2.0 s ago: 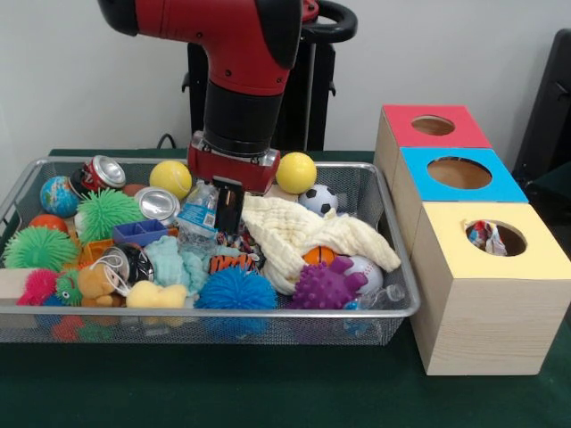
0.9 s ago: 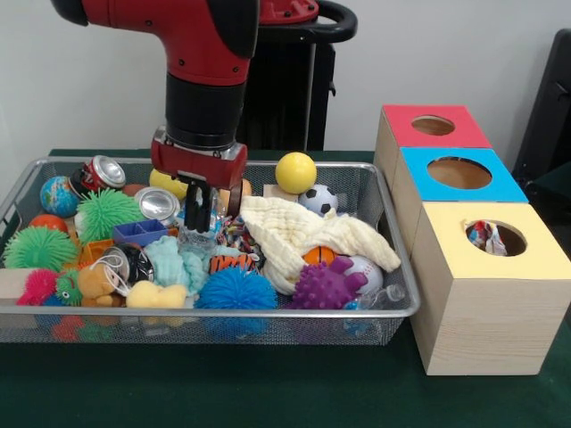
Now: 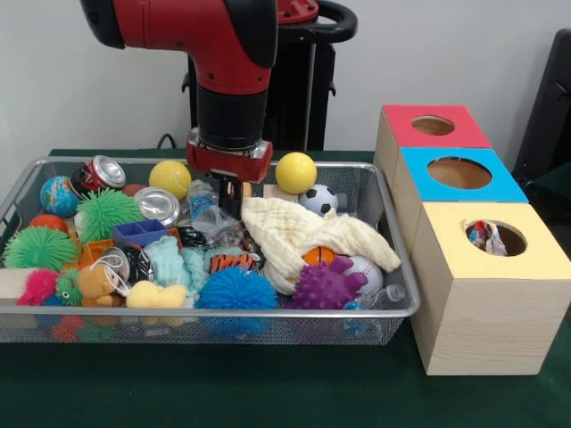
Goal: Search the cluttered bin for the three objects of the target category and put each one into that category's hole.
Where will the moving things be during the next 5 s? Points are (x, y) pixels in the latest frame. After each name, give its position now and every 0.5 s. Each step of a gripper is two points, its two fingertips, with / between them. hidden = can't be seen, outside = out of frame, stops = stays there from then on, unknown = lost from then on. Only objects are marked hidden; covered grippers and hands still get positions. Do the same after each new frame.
colorful crumpled wrapper: (236, 235) (237, 238) (238, 239) (234, 233) (231, 229) (230, 228) (231, 229) (234, 229) (239, 229) (243, 227) (245, 226)
clear plastic bottle with blue label: (211, 217) (211, 220) (207, 218) (192, 217) (168, 216) (177, 220) (182, 221) (184, 220) stops
gripper: (228, 217)/(228, 217) (237, 229)/(237, 229) (242, 236)/(242, 236) (217, 224)/(217, 224) (185, 212)/(185, 212) (192, 217)/(192, 217) (202, 227)/(202, 227) (203, 229)/(203, 229) (215, 234)/(215, 234) (221, 233)/(221, 233) (230, 222)/(230, 222)

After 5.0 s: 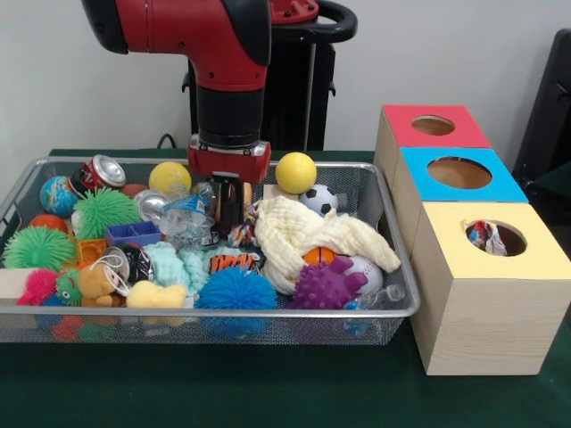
colorful crumpled wrapper: (245, 226) (244, 226) (235, 230) stops
gripper: (230, 221)/(230, 221) (230, 216)/(230, 216) (253, 218)/(223, 215) (261, 210)/(232, 208) (265, 209)/(236, 207) (268, 209)/(239, 206) (262, 209)/(232, 206) (246, 199)/(215, 195) (230, 193)/(199, 188) (240, 198)/(209, 193) (256, 212)/(224, 208)

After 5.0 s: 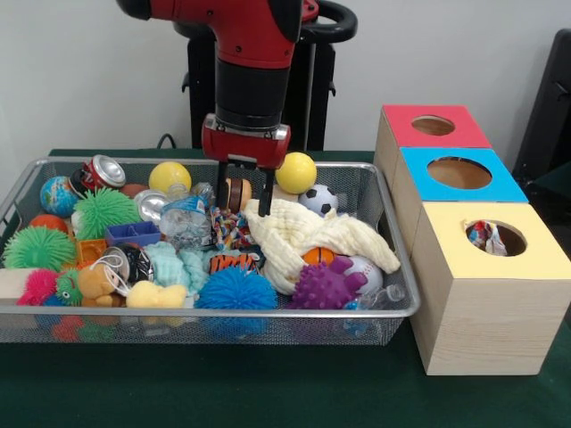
gripper: (255, 211)/(224, 207) (253, 215)/(221, 211) (248, 217)/(216, 212) (237, 217)/(205, 212) (224, 227)/(192, 222) (222, 235)/(191, 231) (222, 239)/(191, 235) (222, 231)/(191, 226) (218, 219)/(187, 213) (217, 219)/(186, 213) (210, 220)/(179, 214)

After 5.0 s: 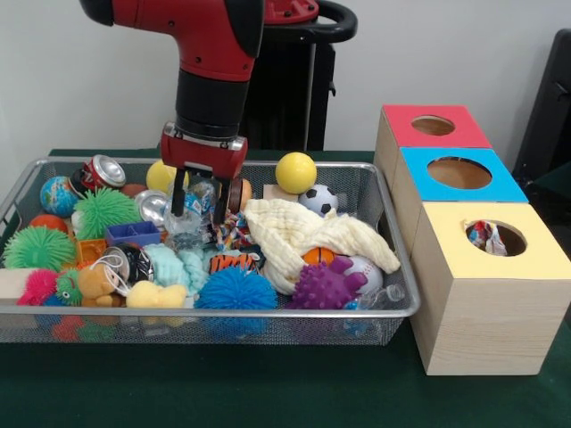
gripper: (210, 220)/(179, 214) (212, 223)/(182, 217) (214, 224)/(184, 218) (219, 224)/(188, 218) (223, 224)/(192, 219) (225, 225)/(194, 219) (234, 224)/(203, 217) (235, 223)/(204, 217) (237, 227)/(207, 221) (248, 238)/(217, 233) (249, 237)/(219, 233)

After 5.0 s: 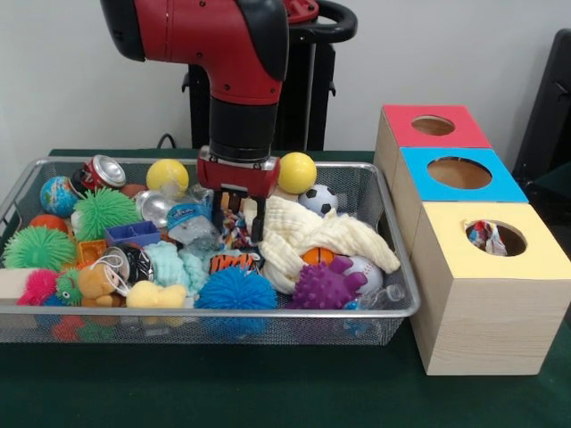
colorful crumpled wrapper: (236, 228) (236, 227) (234, 226) (233, 227) (233, 226) (231, 222) (226, 217) (222, 208) (225, 193) (233, 180) (236, 170)
gripper: (249, 238)/(220, 233) (245, 233)/(216, 228) (240, 229)/(211, 223) (239, 233)/(210, 229) (244, 239)/(214, 236) (234, 239)/(221, 238) (222, 237)/(222, 237) (218, 234)/(218, 234) (216, 209)/(216, 209) (221, 194)/(221, 194) (221, 187)/(221, 187)

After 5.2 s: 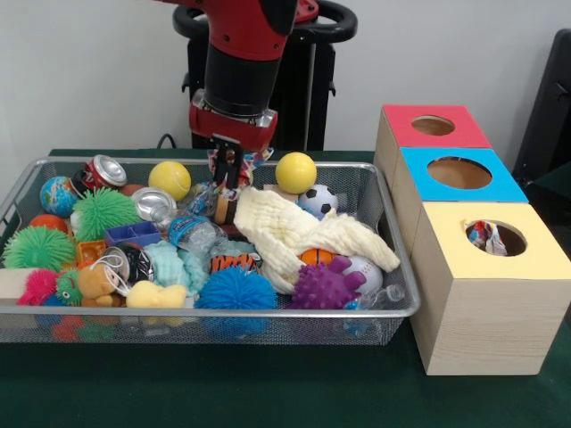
colorful crumpled wrapper: (236, 167) (243, 157) (256, 149) (271, 142) (278, 137) (283, 137) (290, 137) (300, 135) (320, 133) (345, 132) (375, 134)
gripper: (222, 183)/(222, 183) (226, 172)/(226, 172) (241, 165)/(241, 165) (256, 157)/(256, 157) (262, 152)/(262, 152) (265, 152)/(265, 152) (270, 153)/(270, 153) (278, 151)/(278, 151) (297, 151)/(297, 151) (325, 150)/(325, 150) (357, 151)/(357, 151)

